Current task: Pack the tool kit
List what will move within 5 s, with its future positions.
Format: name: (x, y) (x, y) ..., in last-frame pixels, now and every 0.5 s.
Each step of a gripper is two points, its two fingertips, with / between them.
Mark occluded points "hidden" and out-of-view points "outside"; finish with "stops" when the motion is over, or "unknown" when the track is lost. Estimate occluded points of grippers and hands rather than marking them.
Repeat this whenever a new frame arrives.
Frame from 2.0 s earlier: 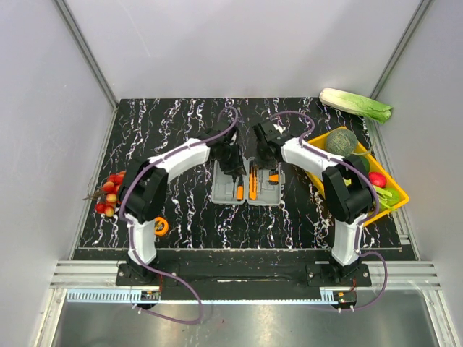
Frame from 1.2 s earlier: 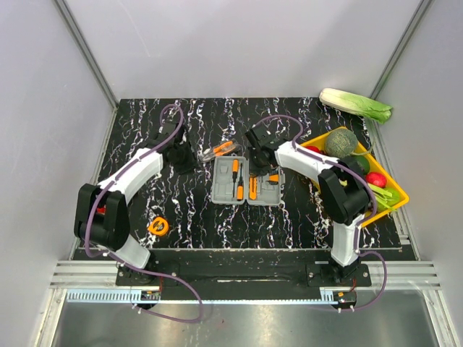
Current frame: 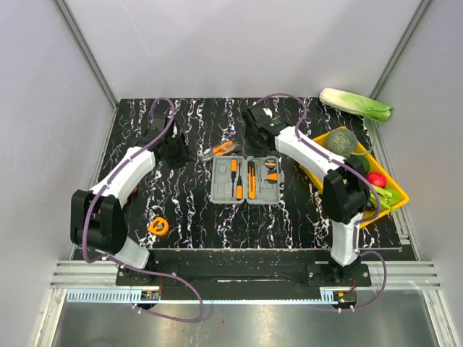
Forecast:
orange-handled pliers: (220, 150) (220, 150) (220, 150) (220, 150) (218, 151) (213, 152) (209, 144) (227, 158) (228, 169) (229, 178) (229, 178)
robot's left gripper: (185, 164)/(195, 160) (187, 147)/(202, 145) (215, 134)/(224, 136) (220, 141)/(228, 144) (219, 142)/(222, 143) (210, 142)/(211, 142) (204, 131)/(205, 131) (221, 146)/(223, 146) (225, 159)/(226, 159) (224, 166)/(226, 166) (219, 164)/(229, 166)
robot's right gripper: (246, 155)/(254, 156) (248, 152)/(262, 154) (257, 160)/(270, 162) (260, 163)/(273, 165) (260, 165)/(273, 167) (261, 165)/(273, 168) (260, 165)/(273, 168) (261, 167)/(273, 170) (260, 168)/(272, 171) (259, 169)/(271, 172) (256, 167)/(267, 171)

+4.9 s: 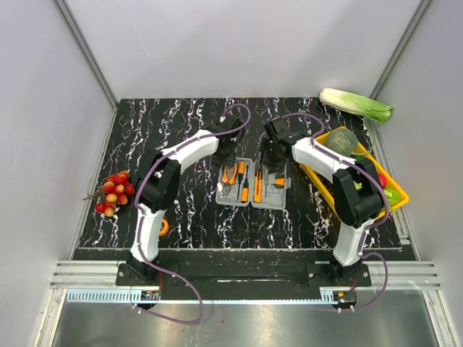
robot's right gripper: (257, 169)/(269, 172) (247, 163)/(259, 165) (234, 166)/(243, 167) (237, 167)/(243, 167) (238, 167)/(242, 167) (235, 165)/(239, 165) (238, 169)/(238, 169) stops

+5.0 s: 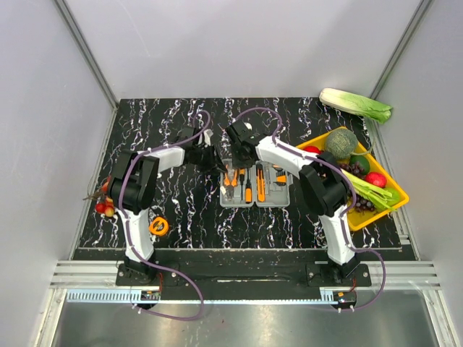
robot's left gripper: (222, 174)/(226, 172) (212, 172)/(222, 170) (226, 172)/(229, 171) (225, 172)/(226, 172) (224, 171)/(226, 171) (225, 171)/(225, 171) (225, 173)/(225, 173) (225, 175)/(225, 175) (225, 175)/(225, 175) (226, 175)/(226, 175) (231, 173)/(234, 172)

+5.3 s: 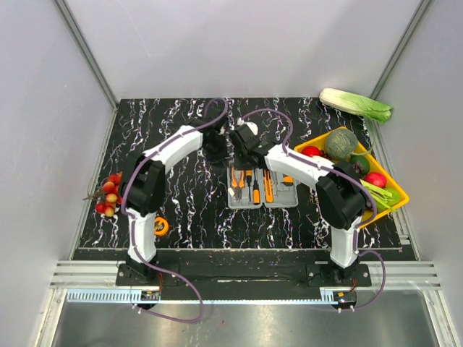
orange tape measure: (158, 226) (158, 226) (158, 226) (158, 226) (158, 226) (158, 226) (162, 224) (179, 211) (191, 202) stops
robot's left gripper: (224, 166)/(227, 166) (192, 162)/(200, 159) (176, 168)/(187, 164) (171, 177)/(183, 171) (163, 203)/(179, 196) (150, 220)/(172, 208) (155, 232)/(173, 218) (175, 216)/(190, 210) (178, 196)/(199, 186) (134, 180)/(153, 163) (133, 190)/(152, 173)
robot's right gripper: (237, 167)/(239, 167) (236, 177)/(237, 177) (235, 174)/(236, 174) (232, 173)/(233, 173) (232, 174)/(232, 174) (228, 174)/(238, 173) (231, 156)/(247, 157) (238, 162)/(253, 163) (227, 171)/(248, 169) (183, 205)/(201, 194) (188, 208)/(205, 195)

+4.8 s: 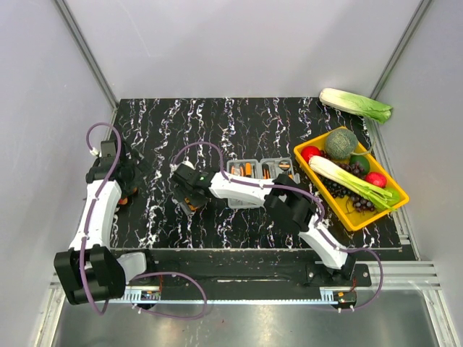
orange tape measure: (192, 202) (191, 201) (191, 201) (197, 199) (219, 193) (257, 182) (273, 189) (280, 195) (286, 196) stops
robot's left gripper: (133, 190)/(151, 173) (134, 190)/(153, 173) (135, 191)/(153, 174) (136, 191)/(155, 175) (151, 196)/(167, 180) (153, 194)/(169, 179) (154, 195)/(170, 180) stops
robot's right gripper: (190, 210)/(208, 198) (184, 206)/(201, 194) (182, 202)/(199, 193) (188, 202)/(201, 195) (215, 199)/(228, 190) (250, 184)/(264, 178) (267, 189)/(282, 184) (275, 195)/(289, 191) (280, 196)/(295, 192) (280, 196)/(297, 193) (279, 191)/(296, 188)

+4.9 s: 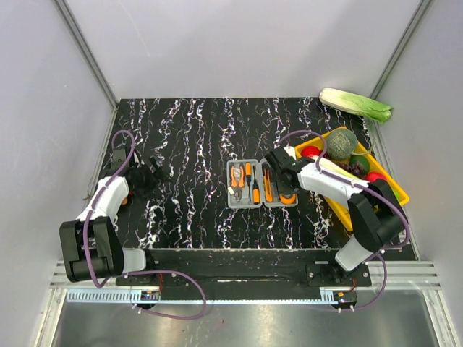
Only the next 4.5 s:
grey tool case: (262, 184) (262, 184) (262, 184) (262, 184) (261, 183) (256, 179) stops
orange tape measure: (287, 196) (287, 196) (287, 196) (287, 196) (286, 195) (281, 186) stops
robot's left gripper: (157, 195)/(173, 181) (157, 196)/(173, 181) (165, 196)/(181, 183) (193, 196)/(210, 187) (205, 195)/(223, 188) (208, 195)/(227, 189) (207, 192)/(227, 186) (207, 190)/(227, 184) (202, 186)/(223, 180) (202, 165)/(219, 161)
robot's right gripper: (280, 194)/(299, 191) (281, 192)/(293, 191) (283, 194)/(294, 194) (284, 198)/(291, 199) (284, 198)/(290, 199) (279, 194)/(285, 194) (277, 185)/(285, 185) (279, 180)/(284, 181) (277, 172)/(284, 173) (279, 183)/(284, 184)

